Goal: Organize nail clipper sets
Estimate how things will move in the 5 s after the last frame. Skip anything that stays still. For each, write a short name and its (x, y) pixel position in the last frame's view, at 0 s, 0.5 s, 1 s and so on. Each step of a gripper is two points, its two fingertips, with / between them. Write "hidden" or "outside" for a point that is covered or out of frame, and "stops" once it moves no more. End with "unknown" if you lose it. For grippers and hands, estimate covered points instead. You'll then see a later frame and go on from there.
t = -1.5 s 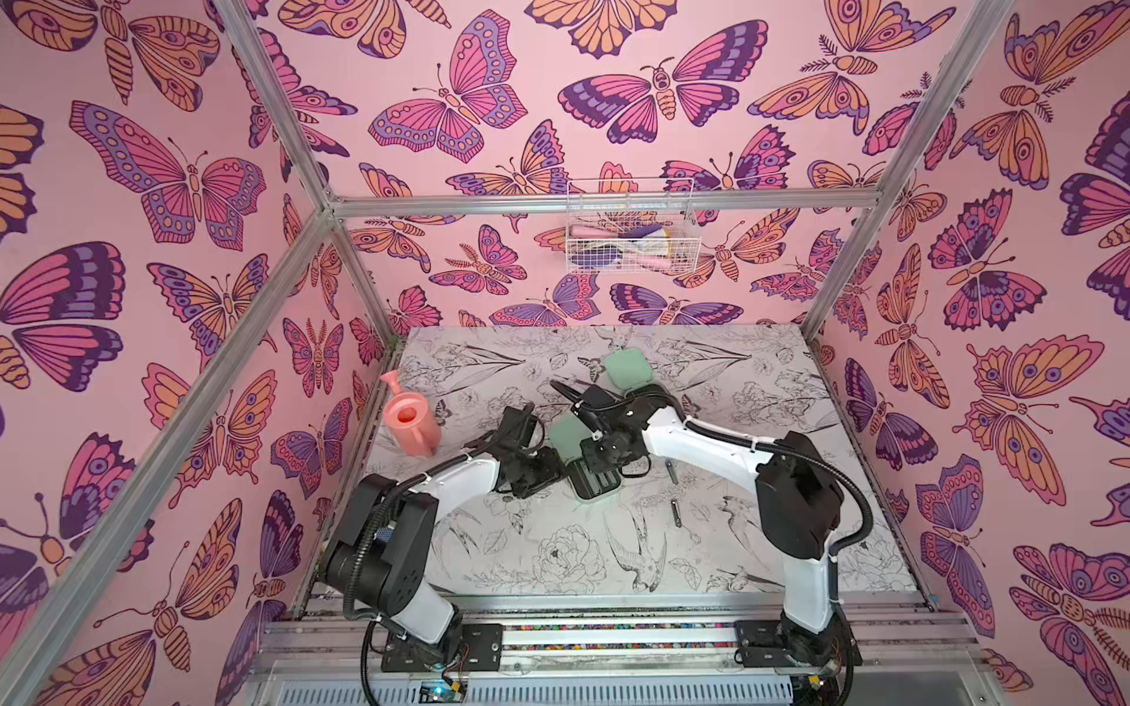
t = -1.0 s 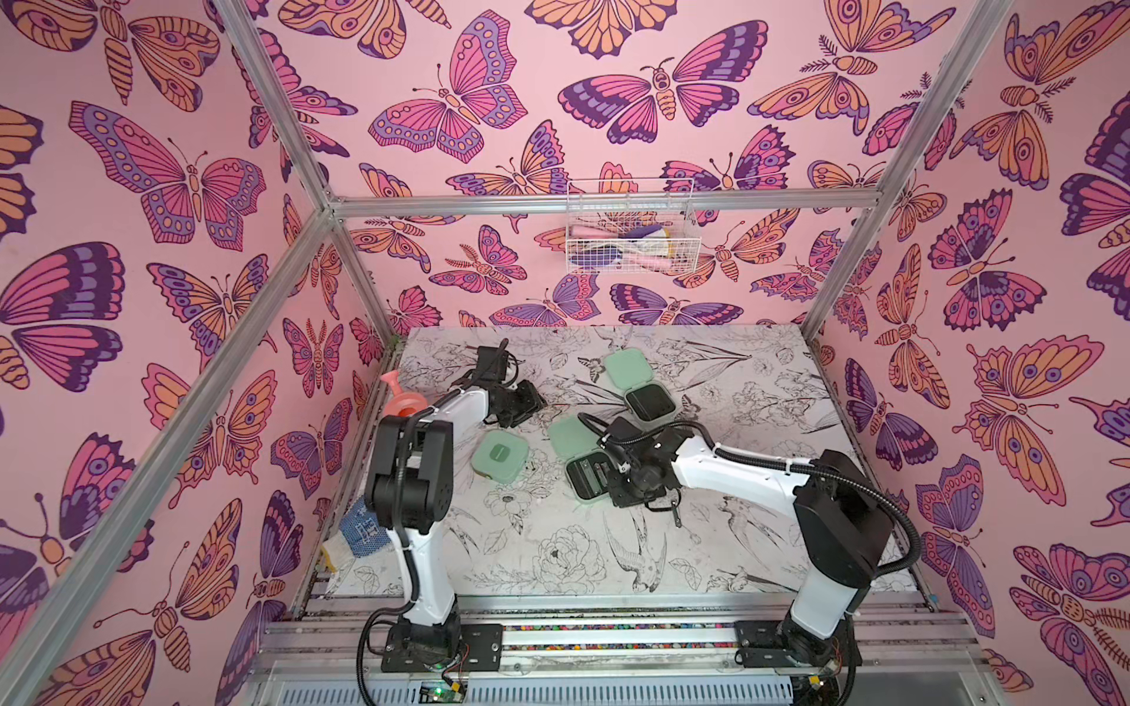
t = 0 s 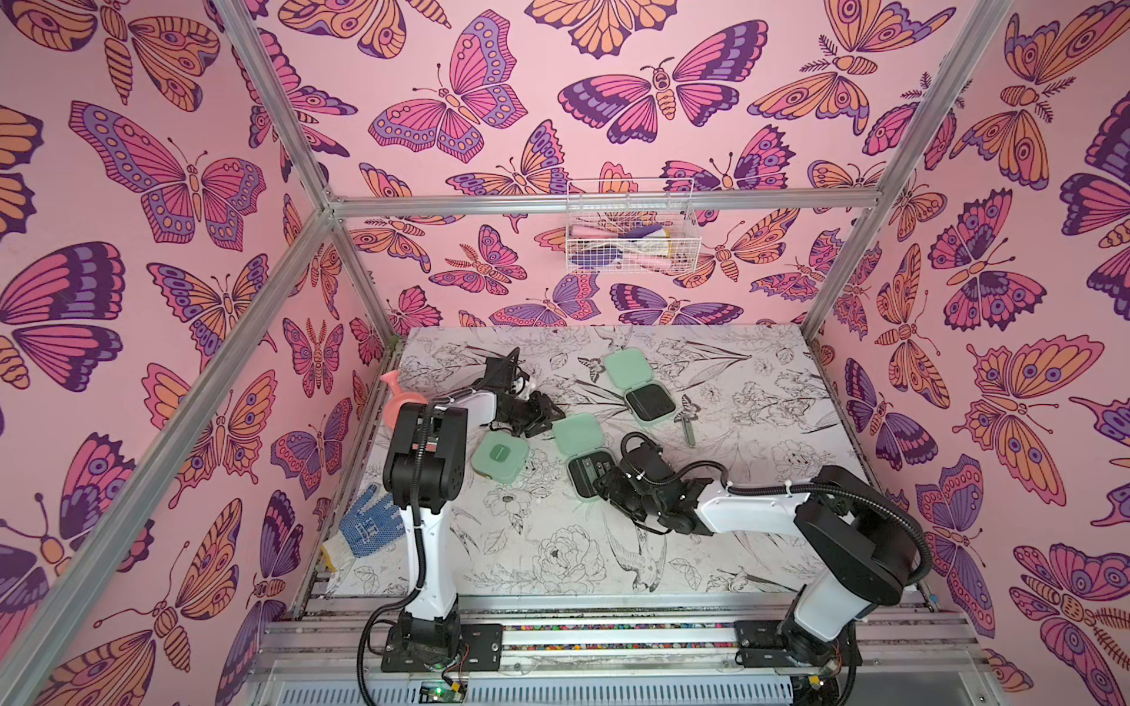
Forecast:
robot's left gripper: (555, 427)/(567, 417) (557, 427)/(568, 417) (563, 427)/(572, 416) (565, 427)/(574, 417) (576, 429)/(584, 419) (578, 431)/(586, 422) (571, 435)/(580, 425) (569, 436)/(578, 428) (582, 432)/(595, 429) (585, 457)/(600, 456) (587, 454)/(601, 453)
robot's right gripper: (594, 483)/(611, 495) (601, 480)/(617, 492) (607, 478)/(622, 489) (618, 481)/(624, 485) (619, 474)/(623, 477) (617, 470)/(619, 471) (629, 468)/(630, 468) (635, 459)/(636, 458) (638, 457)/(639, 456) (642, 458)/(649, 455) (641, 455)/(658, 449)

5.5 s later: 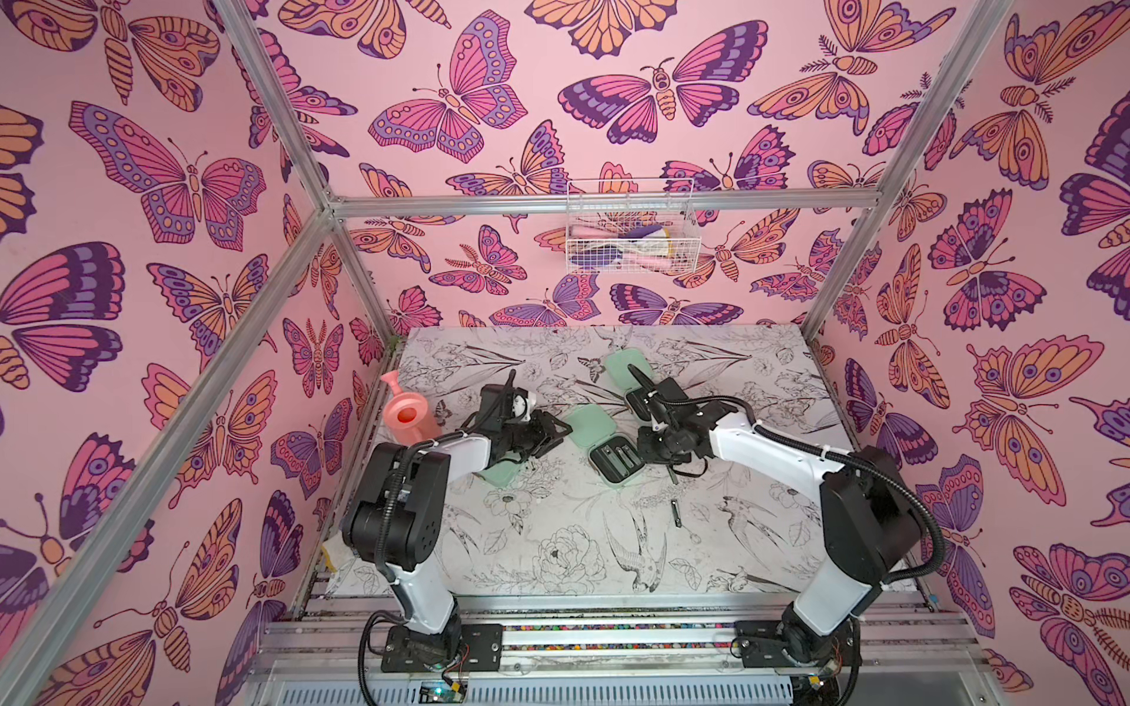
robot's left gripper: (564, 439)/(572, 429) (571, 465)/(578, 453) (609, 488)/(617, 477) (633, 501)/(639, 490) (619, 487)/(624, 475) (593, 482)/(598, 468) (552, 484)/(561, 465) (546, 477)/(557, 459) (552, 464)/(562, 447) (553, 444)/(562, 431) (556, 442)/(562, 433)
robot's right gripper: (638, 452)/(653, 454) (624, 416)/(639, 420) (608, 425)/(620, 430) (600, 417)/(611, 422) (605, 420)/(609, 422) (606, 420)/(608, 422) (598, 420)/(600, 420) (593, 426)/(594, 426) stops

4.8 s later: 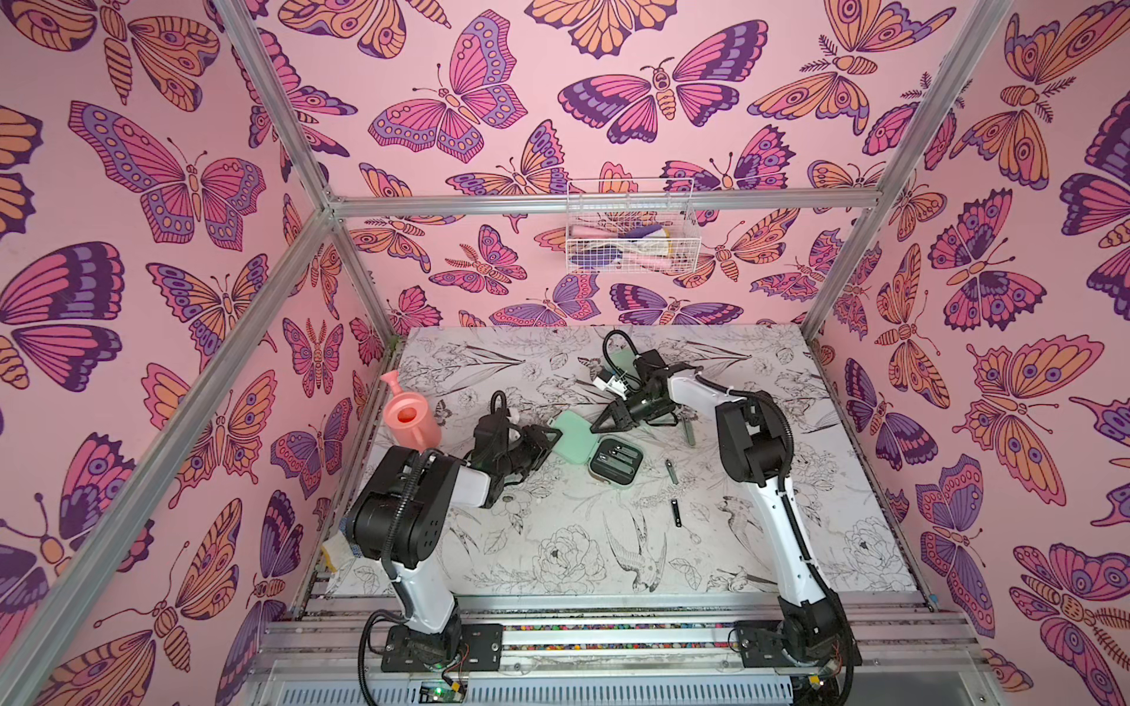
mint green manicure case: (595, 448) (597, 448) (598, 447) (604, 447) (614, 450) (620, 454) stops
robot's left gripper: (555, 443)/(562, 433) (557, 442)/(562, 433) (561, 440)/(567, 431) (575, 434)/(582, 426) (591, 435)/(598, 428) (603, 439)/(613, 430) (612, 452)/(622, 443) (615, 456)/(626, 447) (615, 461)/(627, 452) (613, 462)/(627, 454) (624, 464)/(639, 457)
robot's right gripper: (590, 429)/(592, 430) (591, 414)/(597, 416) (641, 429)/(656, 437) (626, 452)/(642, 467) (632, 454)/(649, 474) (631, 446)/(645, 468) (641, 451)/(655, 473) (652, 449)/(669, 469) (641, 448)/(656, 461) (638, 463)/(651, 474) (647, 461)/(662, 470)

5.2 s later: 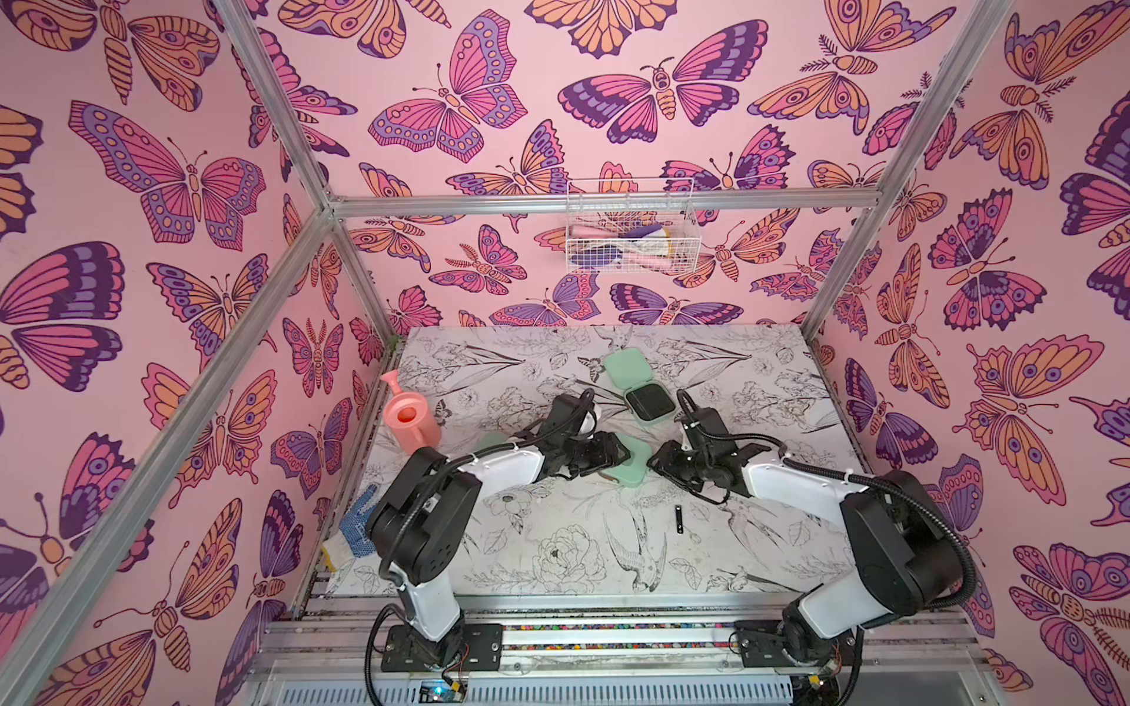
mint green manicure case: (625, 459) (623, 459) (623, 459) (623, 459) (621, 457) (618, 454) (616, 452) (615, 450) (577, 456) (546, 461) (546, 461)
robot's left gripper: (611, 461)/(631, 455) (597, 455)/(622, 452) (595, 469)/(619, 466) (594, 469)/(618, 467) (594, 468)/(618, 467) (593, 466)/(617, 465) (592, 465)/(616, 464) (591, 464)/(615, 463) (570, 433)/(612, 435) (557, 434)/(600, 435) (576, 440)/(616, 439)
robot's right gripper: (648, 463)/(662, 473) (644, 455)/(657, 463) (638, 457)/(651, 464) (638, 462)/(650, 469) (634, 460)/(644, 466) (632, 455)/(640, 461) (630, 452)/(638, 458) (628, 450)/(636, 457) (607, 456)/(615, 462) (565, 454)/(574, 460) (656, 369)/(673, 373)

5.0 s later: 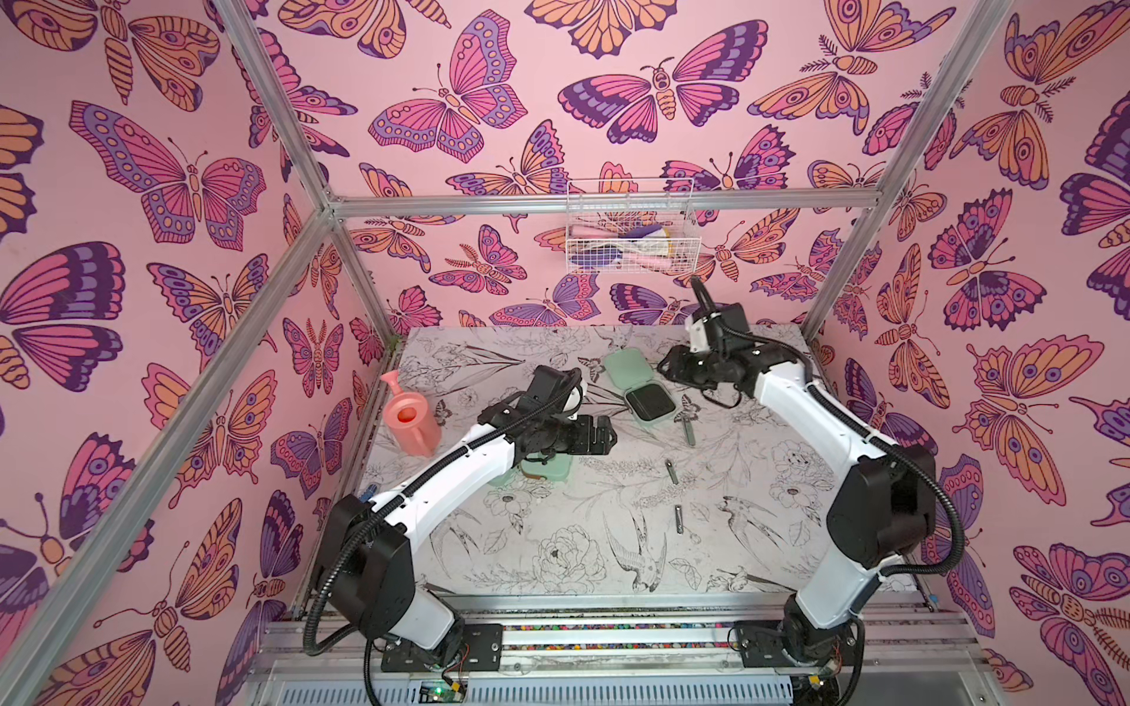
mint green manicure case: (639, 387) (639, 387) (639, 387) (633, 396) (611, 433) (609, 448) stops
robot's left gripper: (576, 440)/(616, 439) (576, 439)/(615, 437) (575, 439)/(615, 437) (573, 442)/(612, 439) (566, 465)/(605, 462) (566, 471)/(604, 466) (567, 478)/(603, 469) (569, 477)/(603, 467) stops
robot's right gripper: (656, 369)/(672, 374) (664, 402)/(678, 403) (663, 404)/(672, 404) (653, 420)/(660, 419) (630, 461)/(638, 460) (628, 474)/(649, 469) (680, 413)/(703, 412) (683, 430)/(701, 429) stops

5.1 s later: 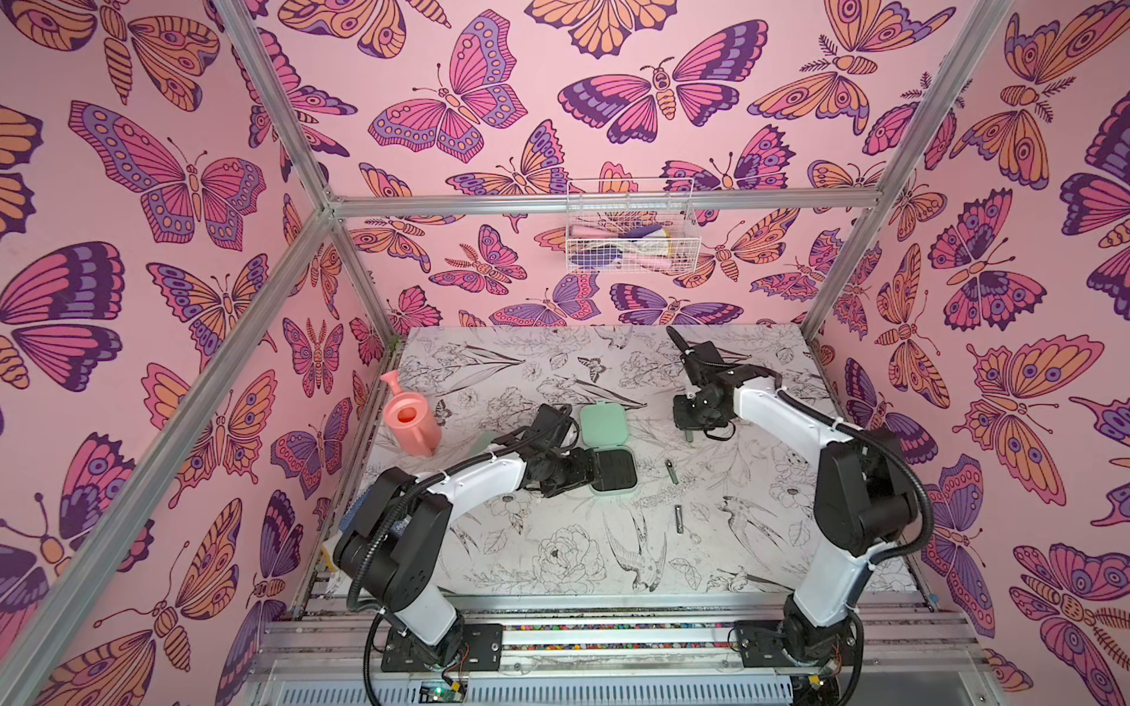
large green nail clipper: (689, 429) (624, 459) (609, 471) (610, 473) (610, 475) stops
robot's left gripper: (574, 484)/(603, 474) (556, 462)/(583, 449) (547, 470)/(574, 456) stops
robot's right gripper: (680, 423)/(688, 423) (615, 459)/(623, 458) (604, 461)/(612, 461) (605, 465)/(613, 465) (605, 468)/(612, 468) (601, 468)/(609, 467) (597, 469)/(611, 468) (595, 472)/(610, 471) (594, 464)/(603, 463) stops

